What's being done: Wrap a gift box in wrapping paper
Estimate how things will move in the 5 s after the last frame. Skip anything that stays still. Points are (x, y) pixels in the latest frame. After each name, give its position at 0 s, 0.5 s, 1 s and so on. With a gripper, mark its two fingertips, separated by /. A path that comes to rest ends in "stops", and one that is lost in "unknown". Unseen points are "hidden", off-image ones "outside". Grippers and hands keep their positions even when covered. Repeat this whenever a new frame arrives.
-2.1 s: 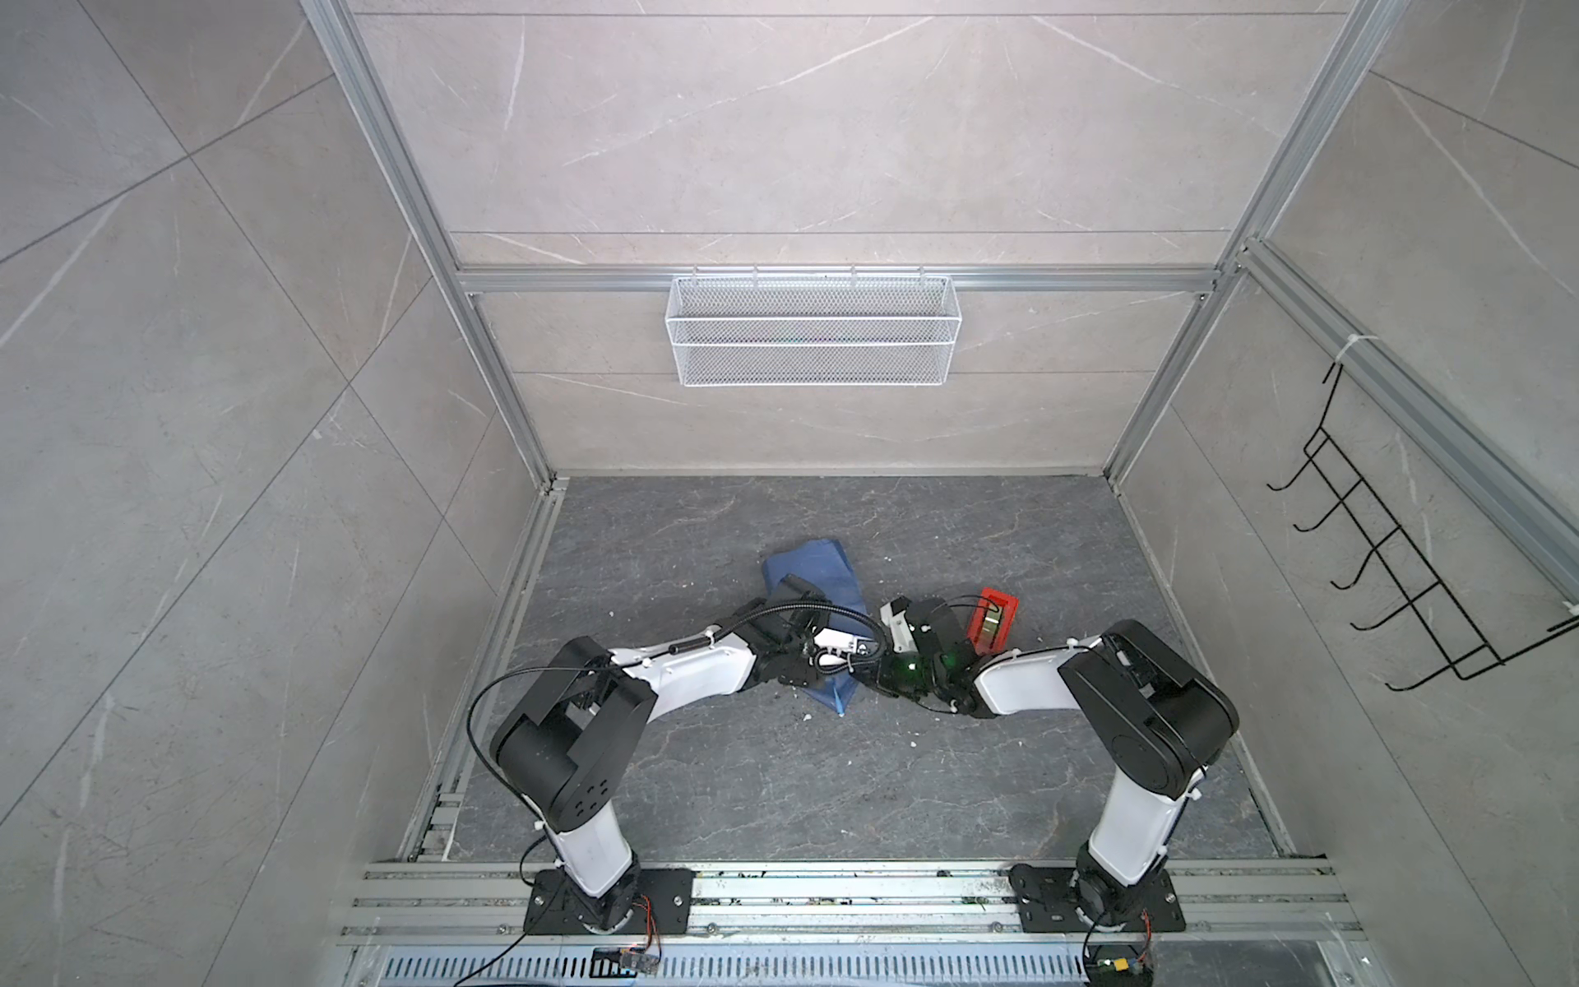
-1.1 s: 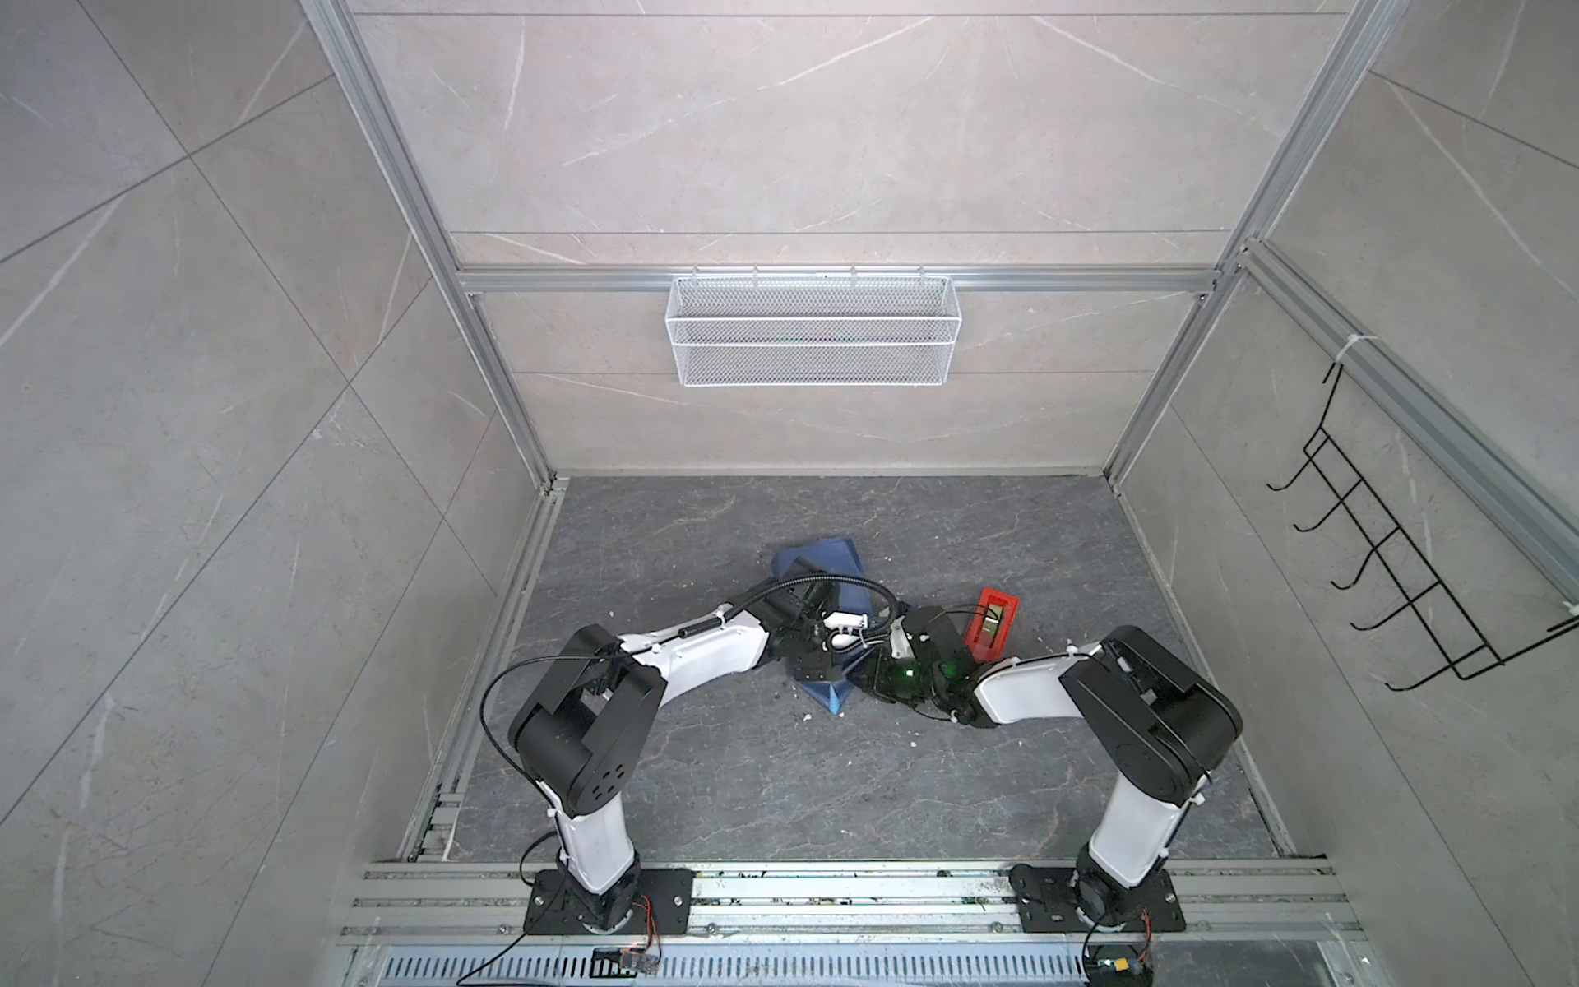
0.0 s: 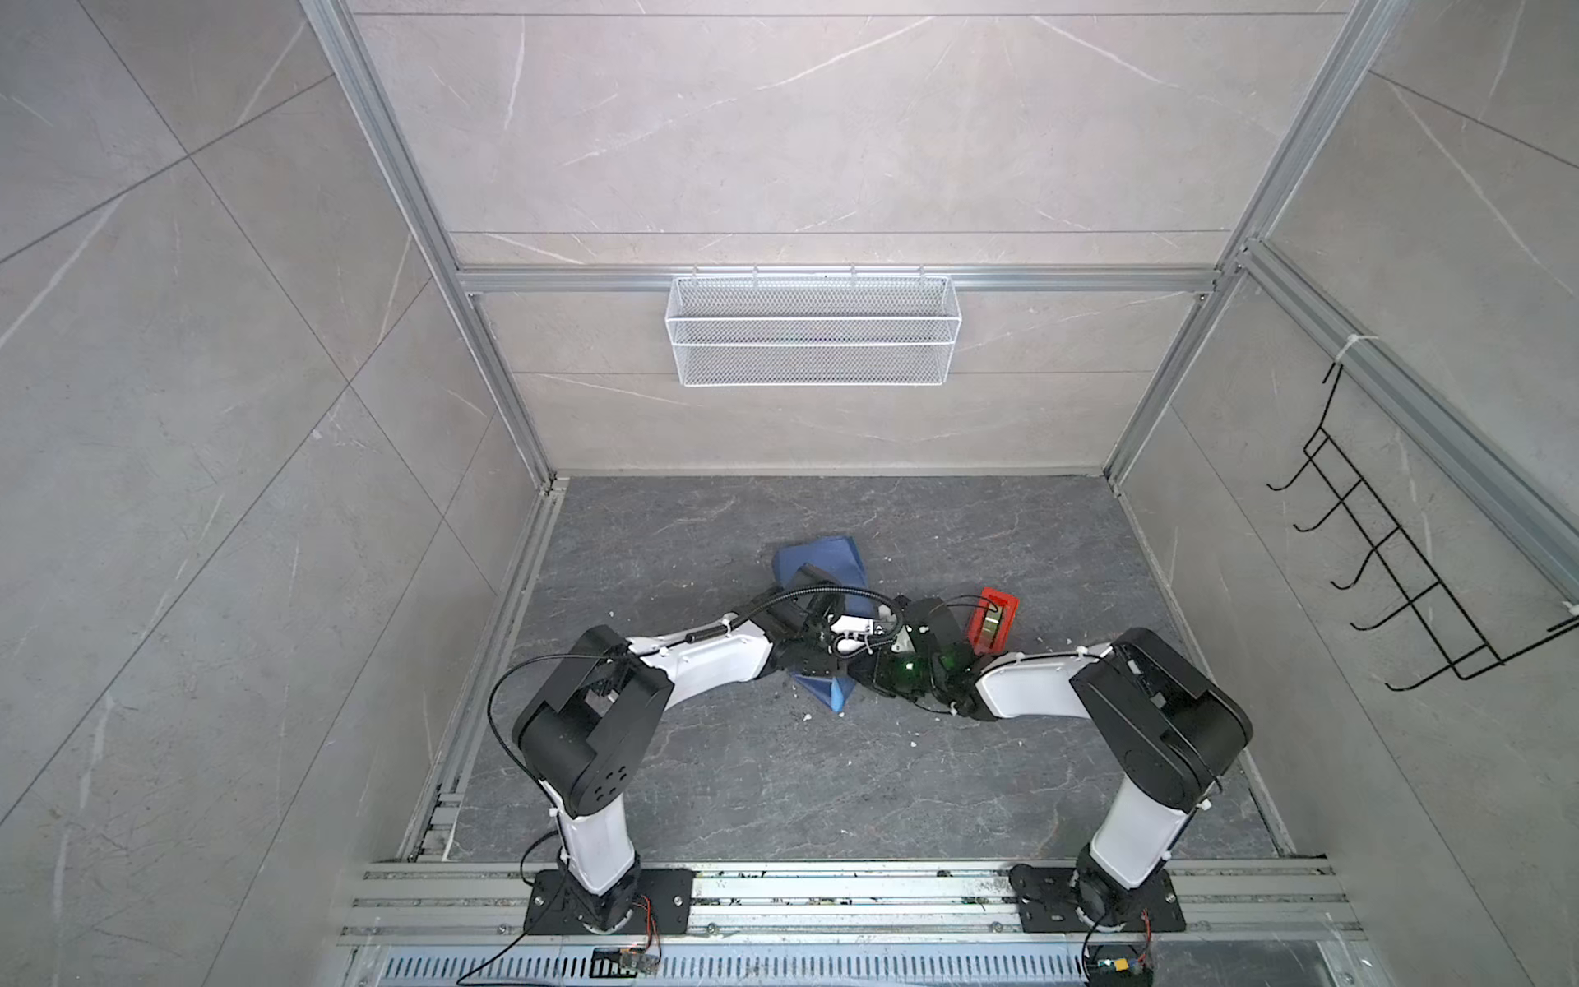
robot's left gripper: (839, 607)/(841, 652) (839, 607)/(840, 648) (838, 608)/(838, 648) (837, 607)/(838, 647) (837, 605)/(838, 644) (836, 604)/(838, 644) (836, 604)/(838, 644) (834, 601)/(835, 641) (828, 598)/(831, 637) (830, 597)/(832, 639) (800, 509)/(824, 557)
robot's right gripper: (848, 670)/(849, 671) (850, 671)/(850, 672) (837, 684)/(838, 685) (835, 696)/(837, 697) (826, 697)/(826, 697) (851, 674)/(852, 674) (842, 666)/(842, 667) (831, 657)/(832, 658) (807, 671)/(808, 672) (830, 711)/(834, 713) (875, 621)/(931, 606)

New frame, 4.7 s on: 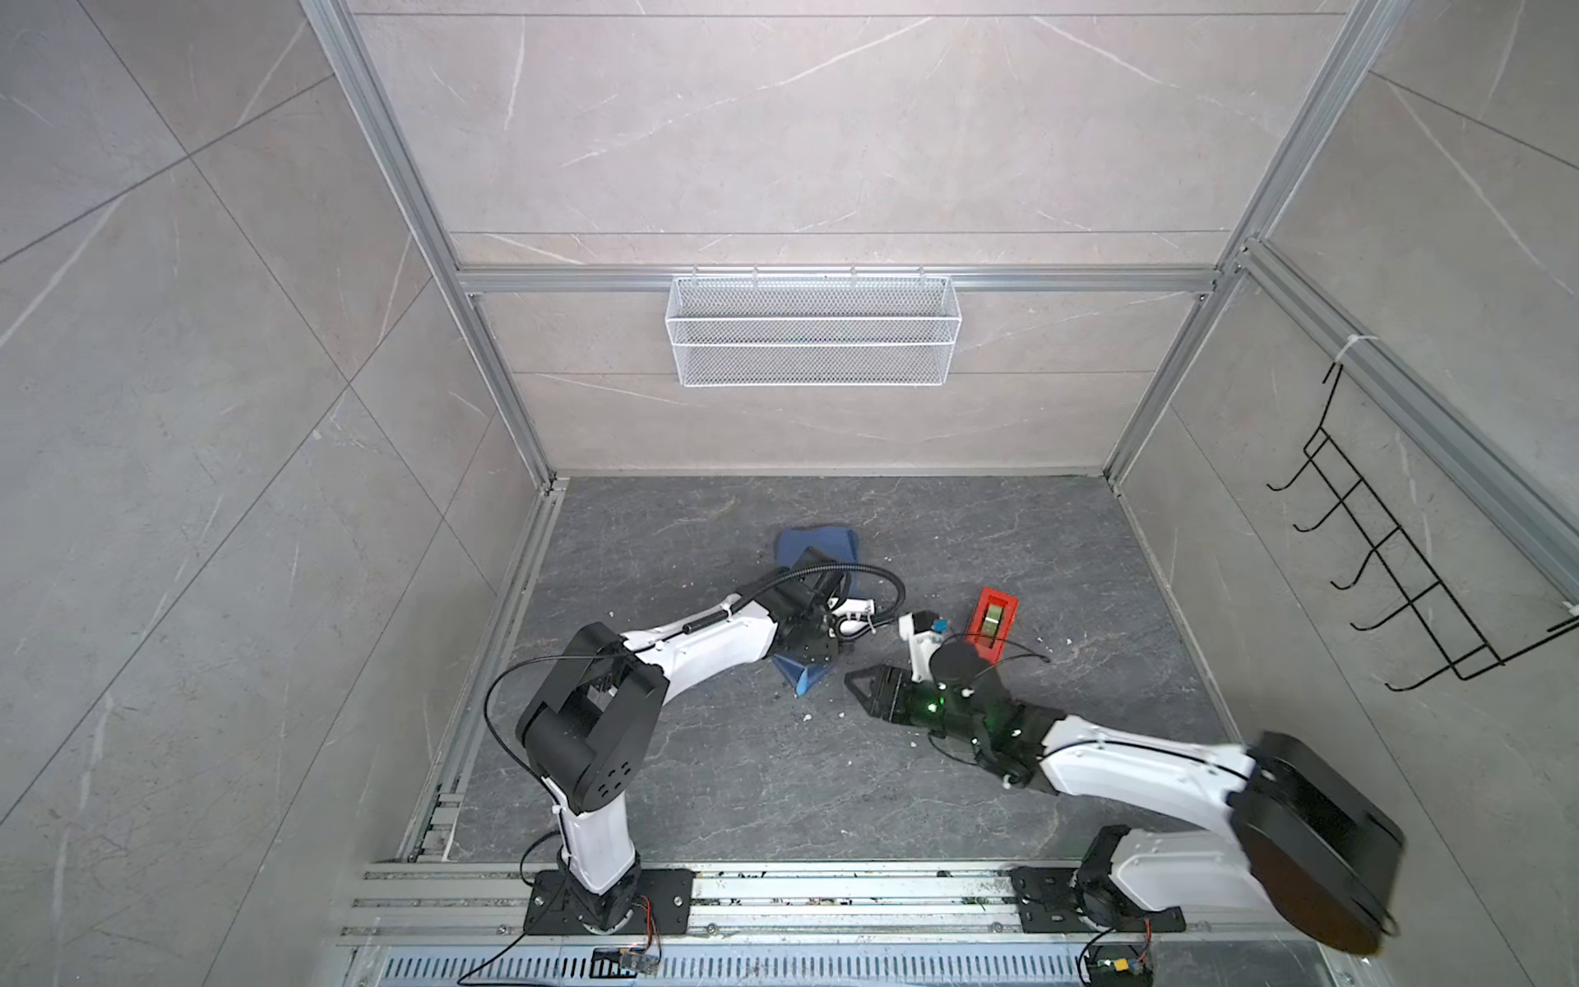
robot's left gripper: (832, 592)/(837, 640) (780, 503)/(806, 547) (781, 547)/(803, 586) (781, 548)/(801, 587) (782, 548)/(802, 588) (766, 550)/(792, 591) (761, 553)/(777, 604) (768, 597)/(769, 658) (786, 616)/(779, 677) (794, 622)/(785, 671) (794, 622)/(787, 656)
robot's right gripper: (847, 677)/(870, 682) (867, 637)/(922, 601) (823, 710)/(831, 659) (816, 705)/(816, 670) (805, 683)/(805, 664) (807, 675)/(807, 673) (806, 671)/(807, 670) (808, 669)/(809, 668) (800, 668)/(801, 666) (795, 675)/(796, 674) (816, 689)/(839, 654)

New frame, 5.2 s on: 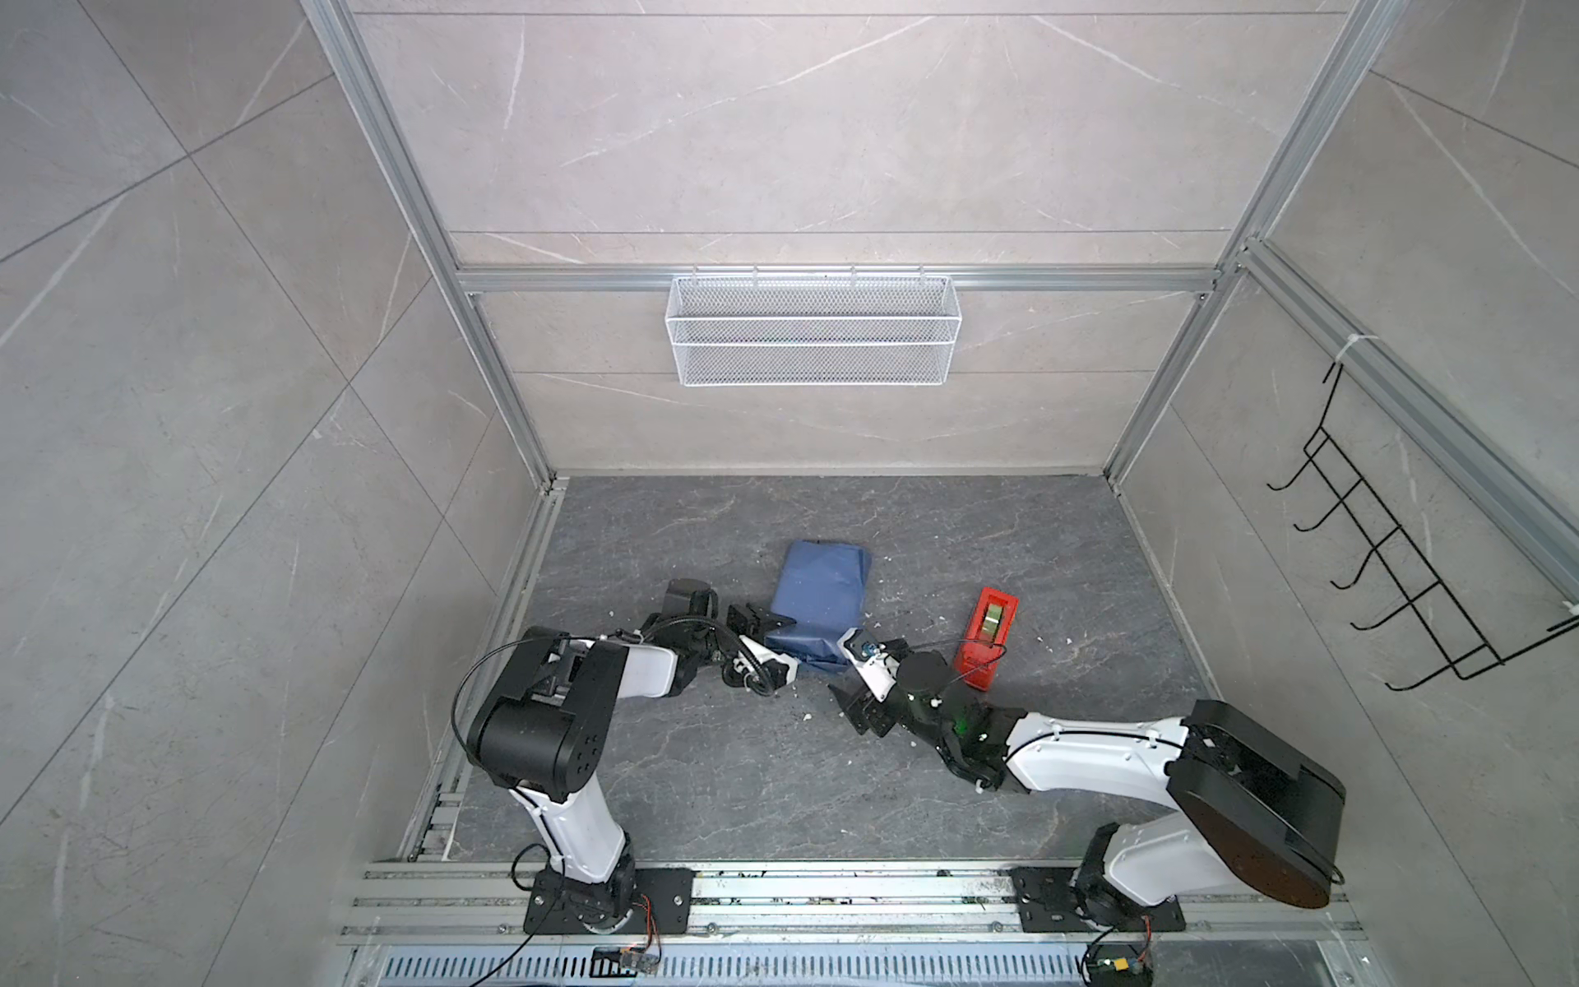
robot's right gripper: (831, 687)/(869, 647) (814, 682)/(855, 650) (812, 657)/(851, 635) (808, 649)/(847, 629) (816, 649)/(856, 630) (815, 659)/(864, 636) (806, 635)/(853, 618) (823, 550)/(843, 543) (810, 551)/(829, 549) (810, 572)/(826, 568) (847, 597)/(882, 577)

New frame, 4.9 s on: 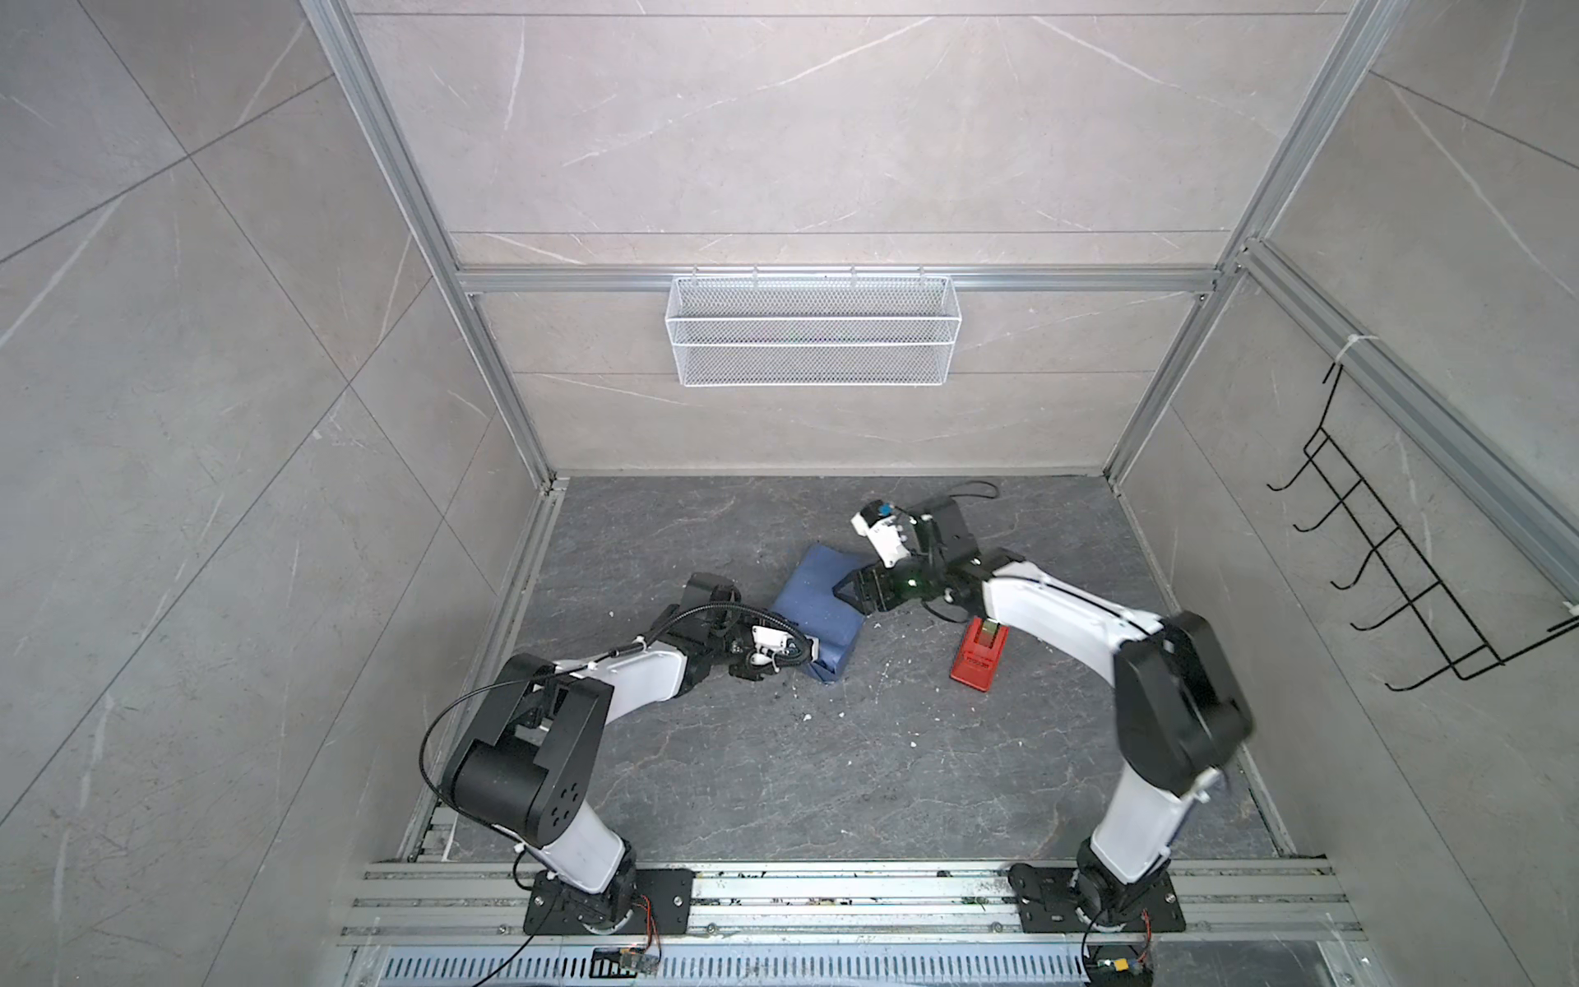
robot's right gripper: (835, 592)/(864, 577) (812, 692)/(844, 647) (802, 662)/(837, 613) (789, 651)/(817, 599) (791, 653)/(805, 620) (812, 660)/(822, 632) (834, 572)/(836, 569) (811, 626)/(813, 624) (806, 623)/(807, 621) (814, 641)/(816, 638) (820, 641)/(827, 628)

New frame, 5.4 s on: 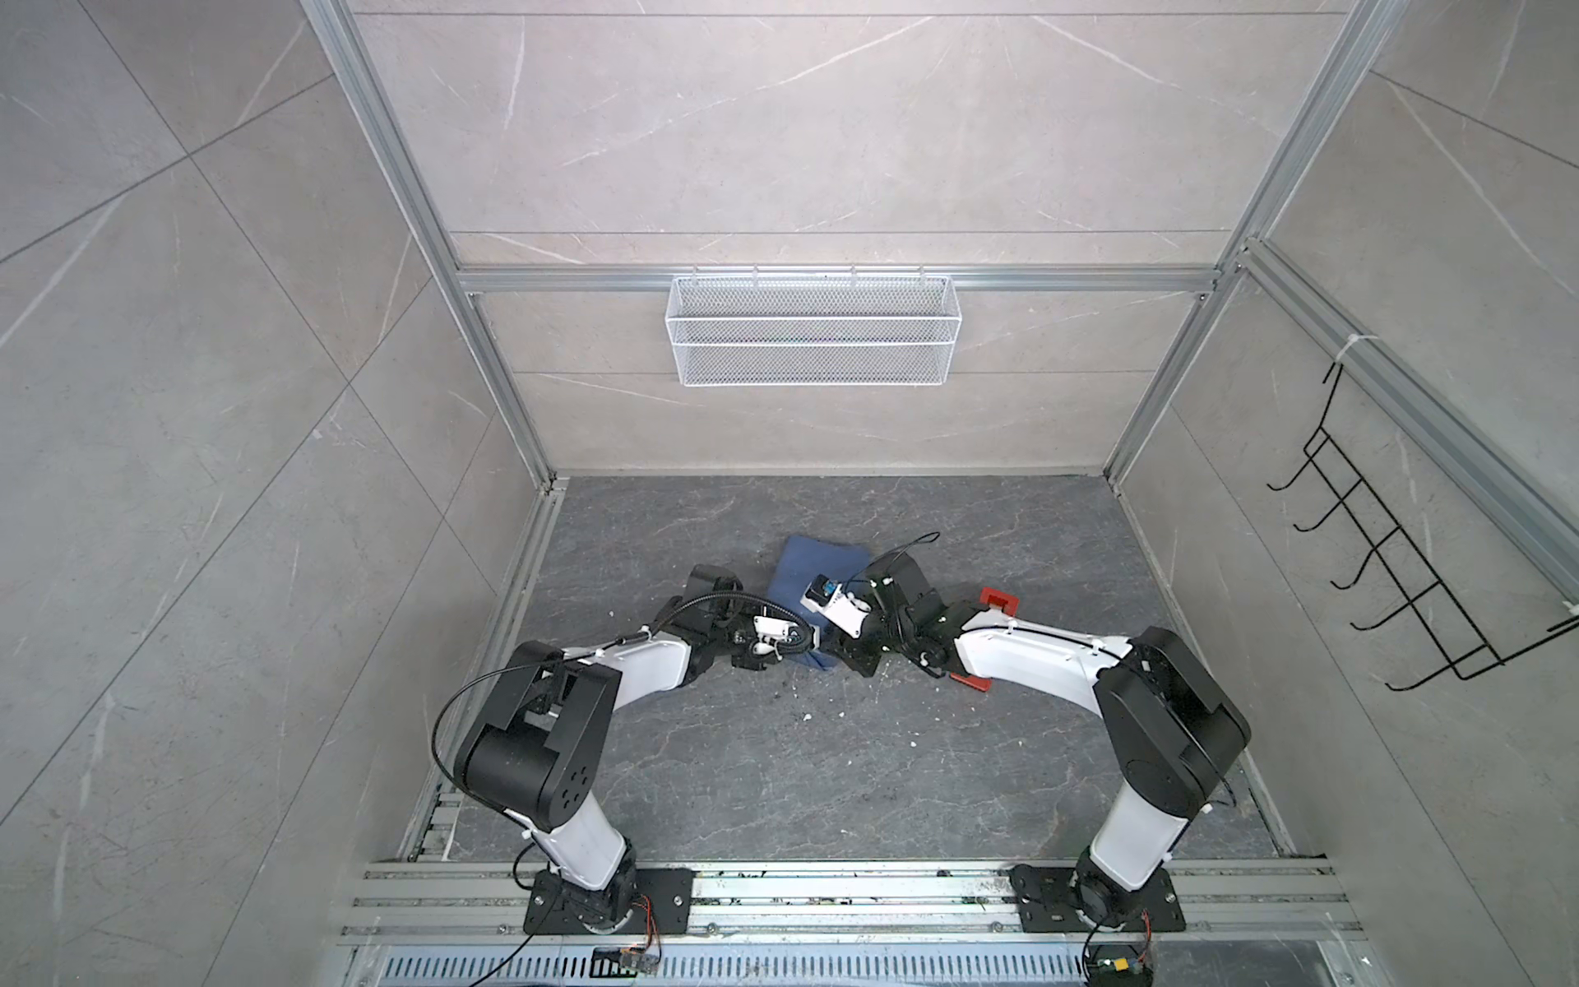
robot's right gripper: (819, 648)/(826, 633) (820, 650)/(826, 636) (821, 646)/(828, 632) (806, 656)/(826, 617) (806, 642)/(820, 617) (815, 664)/(838, 616) (790, 647)/(819, 600) (819, 655)/(856, 615) (816, 672)/(864, 649) (798, 674)/(846, 654) (801, 660)/(844, 644)

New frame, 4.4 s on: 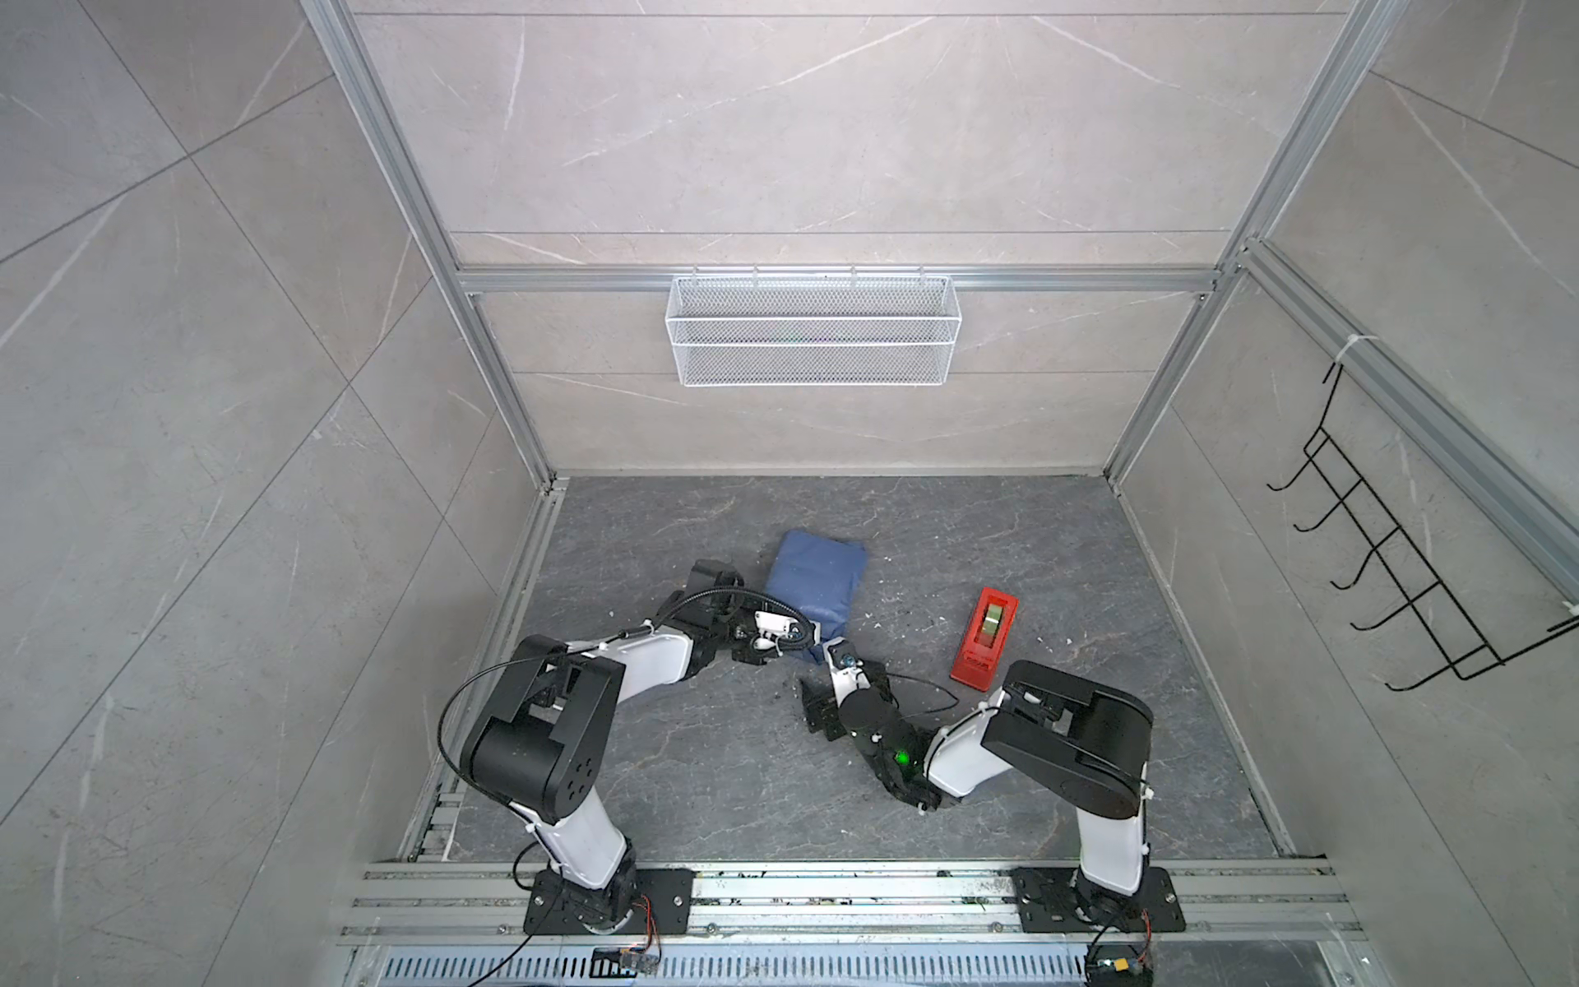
robot's left gripper: (796, 614)/(795, 639) (796, 614)/(795, 639) (796, 613)/(795, 644) (769, 602)/(767, 662) (767, 593)/(765, 645) (774, 597)/(772, 631) stops
robot's right gripper: (803, 681)/(852, 659) (804, 663)/(848, 646) (803, 657)/(842, 642) (803, 656)/(840, 642) (798, 651)/(835, 637) (800, 649)/(835, 636) (819, 657)/(862, 643) (946, 601)/(990, 608) (995, 644)/(1012, 659) (991, 643)/(999, 655) (983, 648)/(989, 660)

